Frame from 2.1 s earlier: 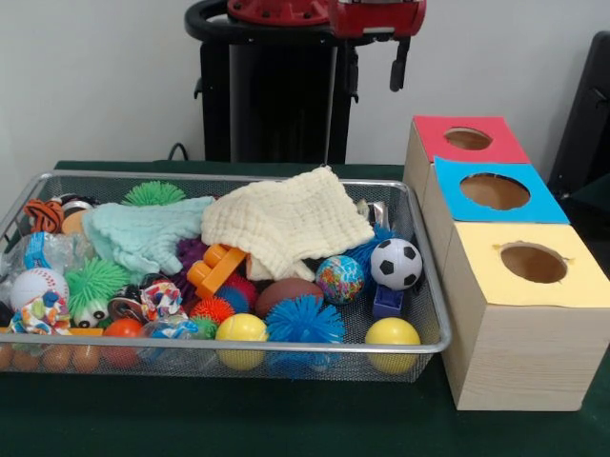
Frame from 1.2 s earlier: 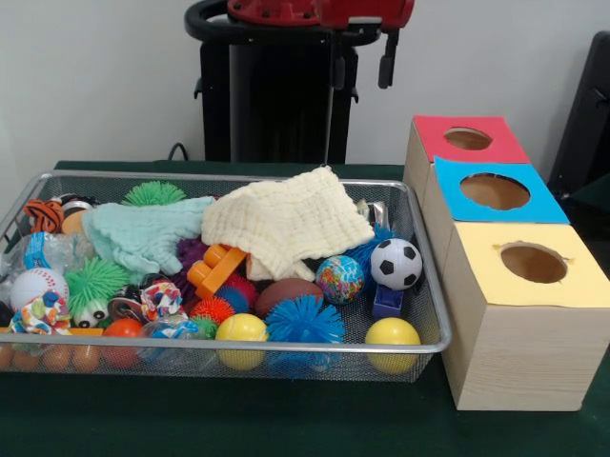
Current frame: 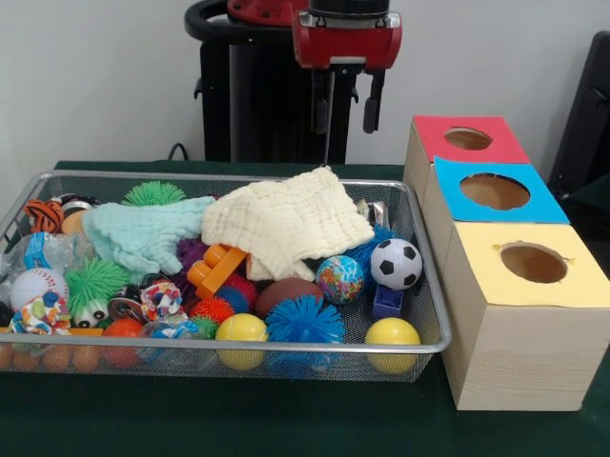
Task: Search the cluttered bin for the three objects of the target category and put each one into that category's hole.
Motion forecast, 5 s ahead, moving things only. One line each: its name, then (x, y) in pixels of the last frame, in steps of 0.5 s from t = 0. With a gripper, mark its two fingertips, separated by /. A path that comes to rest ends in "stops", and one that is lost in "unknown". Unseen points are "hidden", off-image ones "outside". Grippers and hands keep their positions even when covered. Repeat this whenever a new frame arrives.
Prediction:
gripper: (361, 128)/(323, 129) (339, 134)/(300, 134) (312, 141)/(271, 140) (293, 169)/(253, 168) (281, 196)/(242, 195) (256, 205)/(218, 204) (252, 207)/(215, 206) (268, 222)/(231, 222) (301, 234)/(266, 236) (296, 232)/(263, 234) (275, 226)/(241, 227)

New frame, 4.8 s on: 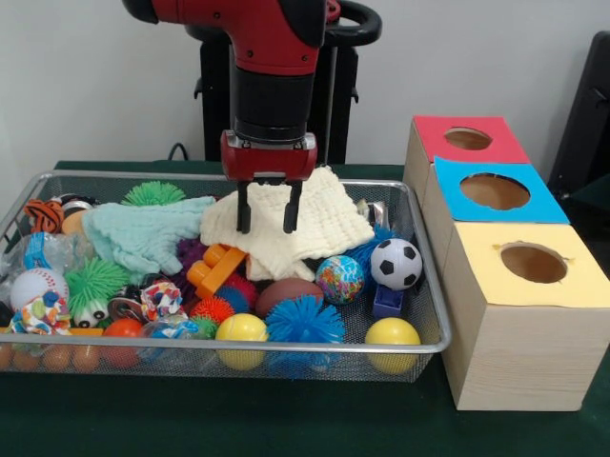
cream cloth: (286, 222) (286, 222) (285, 222) (282, 223) (282, 224) (284, 224) (290, 224) (294, 226) (290, 228) (292, 231) (313, 240)
gripper: (283, 229)/(249, 230) (263, 223)/(229, 222) (259, 228)/(226, 228) (232, 234)/(232, 234) (234, 229)/(234, 229) (241, 224)/(241, 224) (258, 225)/(258, 225) (269, 230)/(269, 230) (265, 229)/(265, 229) (276, 225)/(276, 225) (309, 209)/(309, 209)

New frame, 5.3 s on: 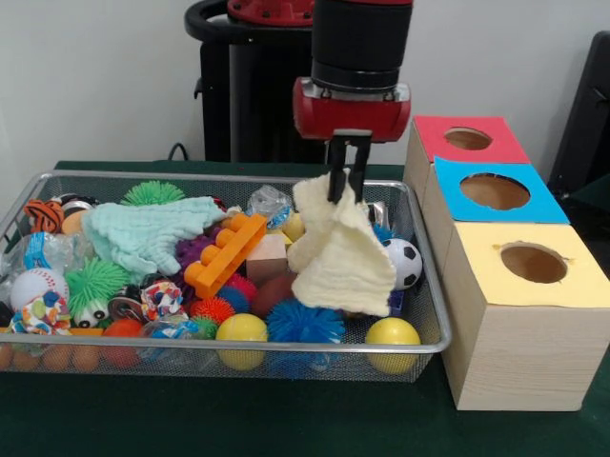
cream cloth: (341, 249) (375, 236) (369, 294) (336, 299) (329, 297) stops
gripper: (342, 200)/(342, 200) (382, 179)/(382, 179) (409, 177)/(380, 177) (418, 184)/(374, 184) (399, 187)/(355, 187) (339, 187)/(293, 186) (289, 188)/(243, 184) (305, 208)/(262, 205) (317, 221)/(278, 219) (324, 230)/(287, 229) (328, 226)/(294, 226)

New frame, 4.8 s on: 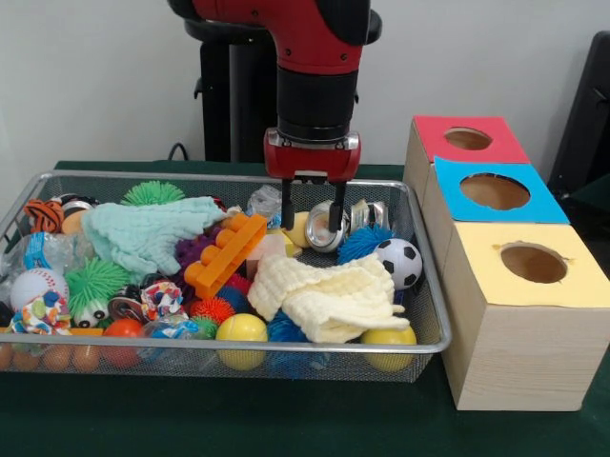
orange toy brick: (225, 255) (225, 255) (225, 255) (223, 254) (222, 254) (219, 254) (211, 253) (203, 251) stops
mint green cloth: (146, 232) (146, 232) (146, 232) (146, 232) (146, 232) (145, 232) (140, 232) (134, 231) (129, 230) (127, 228) (124, 226)
crushed plastic bottle: (270, 208) (270, 208) (268, 208) (266, 208) (265, 208) (264, 208) (262, 210) (254, 211) (235, 210) (220, 207) (206, 205)
wooden cube: (266, 257) (266, 257) (266, 257) (264, 257) (263, 257) (260, 257) (249, 258) (240, 258) (238, 258) (236, 258) (243, 252)
green spiky ball: (153, 201) (153, 201) (153, 201) (153, 201) (153, 201) (153, 201) (149, 200) (144, 200) (138, 198) (131, 197) (123, 197)
gripper: (327, 227)/(292, 227) (328, 227)/(296, 227) (325, 241)/(294, 242) (322, 245)/(292, 245) (321, 244)/(291, 244) (318, 243)/(287, 243) (301, 243)/(270, 242) (285, 243)/(254, 242) (251, 234)/(220, 233) (236, 234)/(206, 233) (216, 231)/(185, 229)

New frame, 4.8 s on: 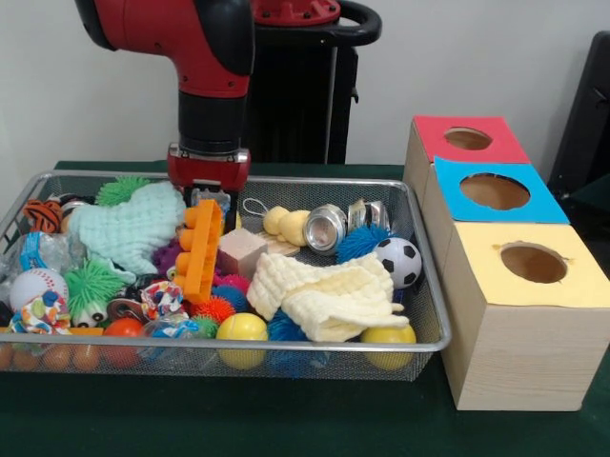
crushed plastic bottle: (211, 205) (199, 205) (191, 205) (191, 206) (202, 206) (210, 196) (229, 199) (248, 213) stops
green spiky ball: (126, 197) (118, 196) (112, 195) (111, 195) (117, 197) (124, 199) (129, 201) stops
gripper: (224, 232)/(193, 230) (213, 231)/(182, 229) (206, 231)/(175, 230) (207, 232)/(176, 231) (219, 230)/(188, 231) (221, 215)/(190, 214) (245, 204)/(213, 204) (292, 209)/(261, 210) (303, 206)/(273, 208) (300, 202)/(270, 203) (304, 209)/(275, 211)

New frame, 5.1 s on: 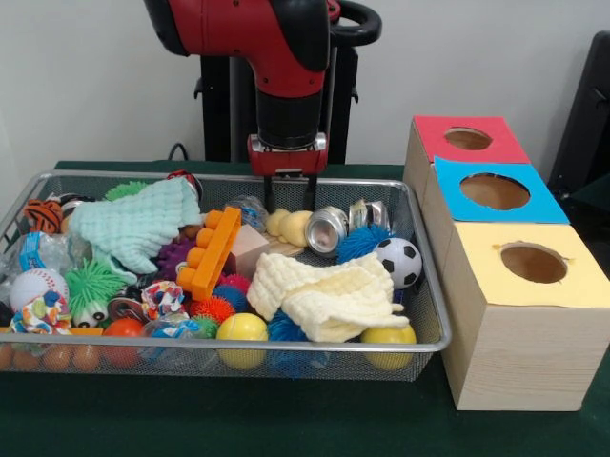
yellow plush toy: (291, 227) (294, 229) (288, 234) (288, 234) (288, 234) (288, 234) (288, 234) (287, 235) (287, 236) (288, 239) (287, 242)
crushed plastic bottle: (247, 214) (249, 215) (252, 216) (254, 216) (254, 216) (254, 216) (254, 216) (252, 217) (252, 218) (257, 220) (259, 221)
crushed silver can: (326, 231) (329, 235) (323, 240) (323, 241) stops
gripper: (304, 209)/(276, 211) (307, 210)/(279, 214) (325, 206)/(298, 211) (342, 203)/(316, 208) (332, 203)/(306, 207) (313, 203)/(286, 205) (308, 204)/(281, 206) (305, 212)/(279, 215) (304, 224)/(277, 226) (293, 237)/(289, 237) (291, 241)/(289, 241)

